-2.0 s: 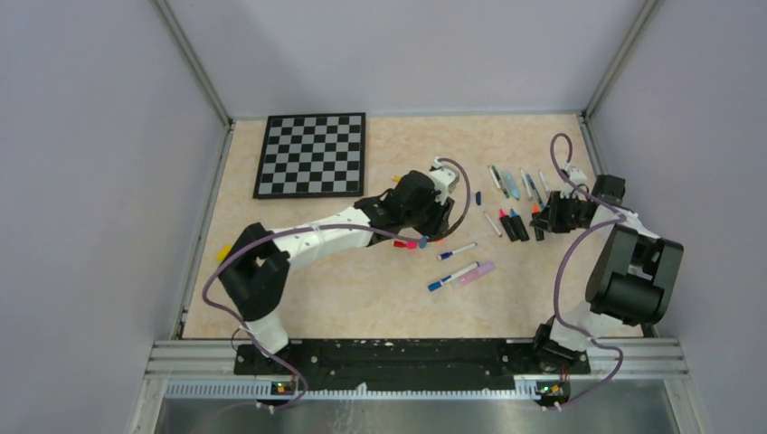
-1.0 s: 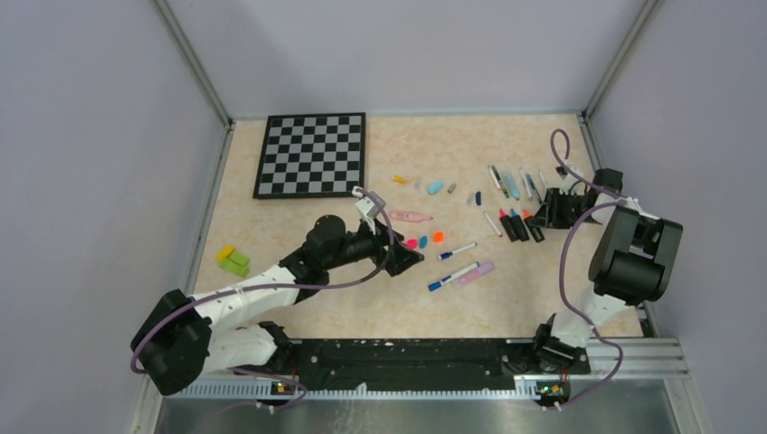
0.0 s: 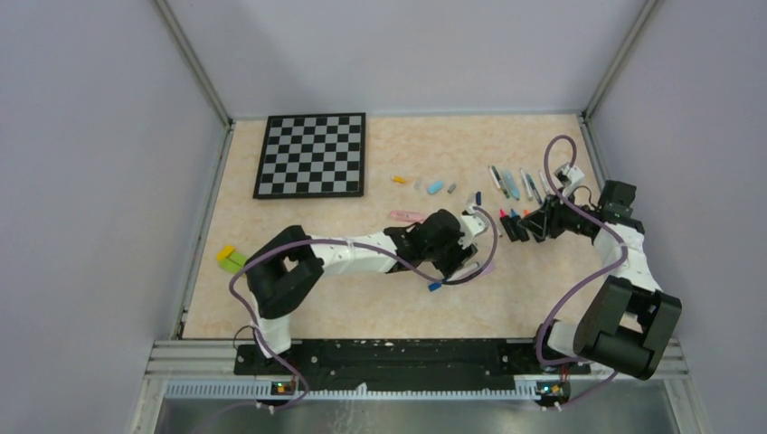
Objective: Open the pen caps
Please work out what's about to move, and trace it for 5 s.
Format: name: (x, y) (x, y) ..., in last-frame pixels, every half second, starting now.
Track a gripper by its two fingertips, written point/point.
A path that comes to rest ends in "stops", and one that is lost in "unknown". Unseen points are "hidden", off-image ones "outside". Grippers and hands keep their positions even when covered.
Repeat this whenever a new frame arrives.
thin white pen with blue tip: hidden hidden hidden hidden (462, 267) (467, 274) (472, 277) stops
robot's left gripper: (449, 250)/(461, 266) (442, 253)/(450, 265) (445, 255)/(448, 260) (444, 265)/(445, 266) (448, 279)/(449, 279) (453, 286)/(453, 287) (464, 289)/(464, 289) (461, 291)/(462, 291) (457, 291)/(458, 291) (458, 289)/(459, 289) (458, 283)/(458, 283)
robot's right gripper: (519, 221)/(524, 217) (518, 222)/(523, 219) (517, 223)/(522, 219) (514, 227)/(518, 222) (498, 257)/(500, 247) (487, 271)/(485, 256) (485, 272)/(479, 252) (476, 280)/(469, 266) (472, 284)/(465, 268) (470, 289)/(468, 284) (473, 277)/(473, 276)

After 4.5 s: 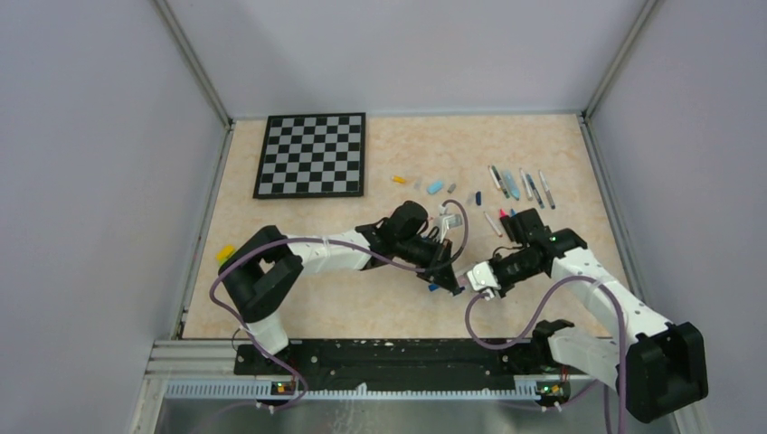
thin white pen with blue tip: (471, 284) (472, 278) (475, 274) (482, 273) (479, 274) (470, 276) (461, 282) (460, 282) (463, 279) (467, 276) hidden
small dark blue pen cap: (459, 289) (459, 282) (463, 277) (470, 276) (466, 275) (457, 276) (447, 282) (441, 279) (431, 269) (420, 259) (425, 250)
tiny clear cap: hidden hidden hidden (427, 310) (428, 327) stops
robot's left gripper: (458, 289)/(459, 289) (458, 283)/(458, 284) (454, 277)/(455, 277) (430, 286)/(433, 289) (424, 271)/(429, 275) (424, 265)/(432, 288) (442, 268)/(444, 294) (450, 274)/(451, 293) (452, 284)/(452, 284) (423, 258)/(423, 259) (412, 262)/(412, 262)
robot's right gripper: (470, 289)/(468, 284) (473, 277)/(473, 277) (474, 272)/(474, 272) (486, 276)/(486, 276) (482, 276)/(482, 276) (467, 279)/(467, 278) (459, 286)/(459, 286) (458, 286)/(458, 286) (458, 286)/(458, 285) (458, 280)/(457, 279) (494, 243)/(494, 243)

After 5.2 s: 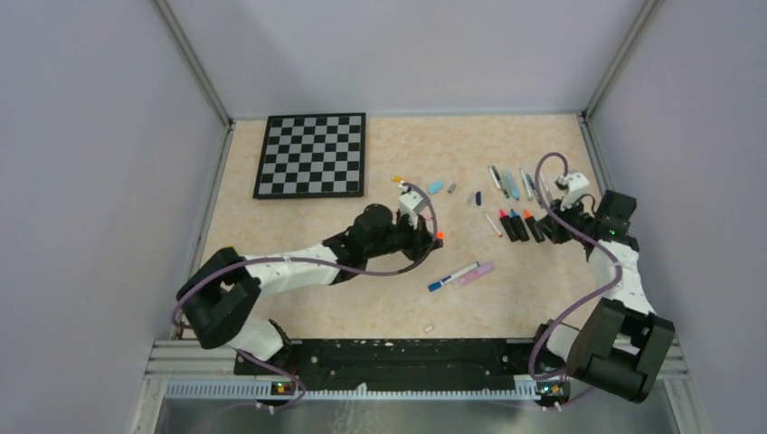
small dark blue pen cap: (437, 243) hidden hidden hidden (457, 247) (457, 247) (457, 247) hidden hidden hidden hidden
robot's left gripper: (440, 242)/(441, 243) (464, 236)/(464, 236) (459, 236)/(461, 238) (453, 236)/(460, 242) (453, 219)/(465, 229) (411, 229)/(434, 251) (415, 271)/(431, 286) (435, 275)/(445, 287) (441, 279)/(446, 286) (439, 276)/(440, 277) (433, 284)/(434, 285)
robot's right gripper: (537, 223)/(538, 223) (555, 218)/(555, 218) (545, 223)/(546, 223) (543, 223)/(548, 223) (546, 210)/(552, 209) (521, 216)/(527, 212) (513, 224)/(520, 217) (513, 225)/(520, 218) (512, 227)/(519, 220) (511, 230)/(518, 223) (495, 252)/(500, 238)

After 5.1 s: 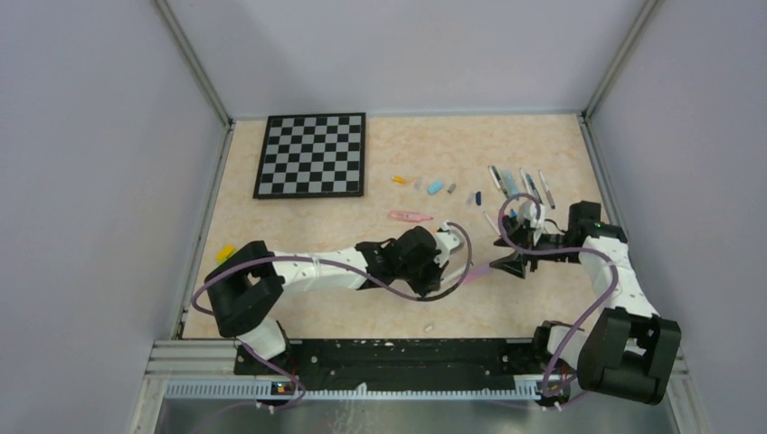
thick white marker with blue end: (448, 279) (454, 283) (457, 290) (457, 285) (457, 281) (454, 274) (450, 265) (448, 260) (449, 255) (479, 232) (527, 223)
robot's left gripper: (436, 285)/(437, 286) (445, 287)/(445, 287) (454, 294)/(454, 294) (456, 294)/(458, 295) (436, 265)/(449, 279) (428, 252)/(439, 266) (431, 247)/(437, 253) (433, 249)/(435, 250) (387, 205)/(388, 206) (412, 210)/(413, 211) (467, 245)/(469, 247)
robot's right gripper: (489, 262)/(493, 244) (479, 289)/(473, 265) (470, 297)/(462, 282) (464, 290)/(462, 287) (459, 285)/(458, 281) (446, 275)/(445, 272) (442, 270)/(442, 267) (441, 269)/(441, 267) (442, 272)/(442, 270) (480, 236)/(481, 234) (521, 223)/(523, 222)

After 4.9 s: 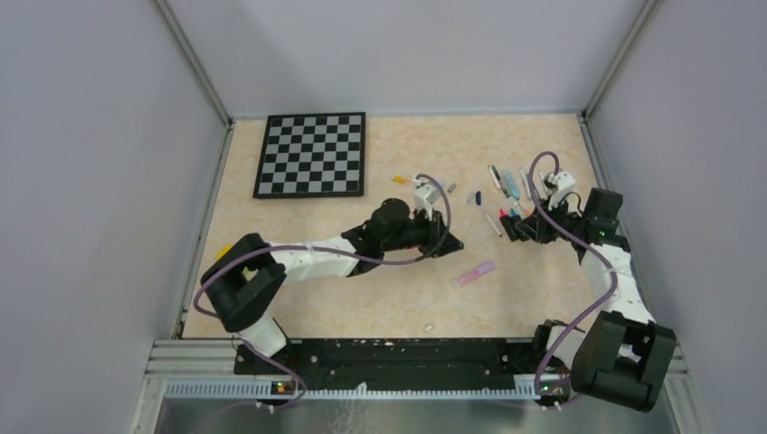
thick white marker with blue end: (527, 223) hidden hidden (560, 227) (567, 223) (567, 233) (566, 235) (564, 235) (562, 235) stops
robot's left gripper: (460, 243)/(462, 245) (481, 247)/(484, 250) (472, 243)/(479, 249) (467, 240)/(477, 248) (447, 220)/(467, 240) (399, 242)/(425, 262) (401, 252)/(424, 272) (426, 264)/(444, 287) (444, 268)/(461, 292) (458, 267)/(474, 291) (464, 268)/(471, 277)
robot's right gripper: (518, 223)/(521, 222) (534, 223)/(537, 222) (540, 223)/(543, 222) (549, 228)/(551, 228) (560, 226)/(563, 226) (558, 236)/(561, 236) (556, 237)/(562, 237) (555, 238)/(563, 238) (554, 237)/(565, 237) (558, 230)/(570, 229) (550, 215)/(562, 212)

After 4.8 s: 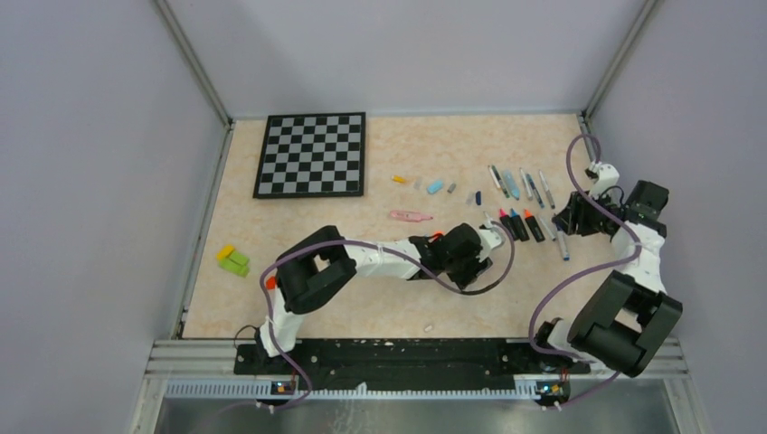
light purple highlighter: hidden (463, 276) (449, 255) (444, 233) (447, 224) (448, 220) (447, 229) (446, 241) (445, 253) stops
robot's left gripper: (464, 266)/(474, 280) (464, 274)/(466, 277) (446, 258)/(449, 260) (444, 234)/(447, 235) (450, 229)/(453, 230) (448, 226)/(451, 226) (421, 225)/(445, 233) (412, 228)/(428, 248) (441, 245)/(445, 262) (447, 251)/(447, 254) (449, 248)/(450, 251)
robot's right gripper: (554, 219)/(566, 216) (538, 215)/(549, 210) (495, 227)/(501, 220) (458, 244)/(462, 232) (443, 245)/(450, 236) (445, 239)/(446, 238) (450, 240)/(450, 239) (452, 258)/(452, 256) (450, 277)/(449, 275) (448, 279)/(447, 270) (442, 265)/(442, 264)

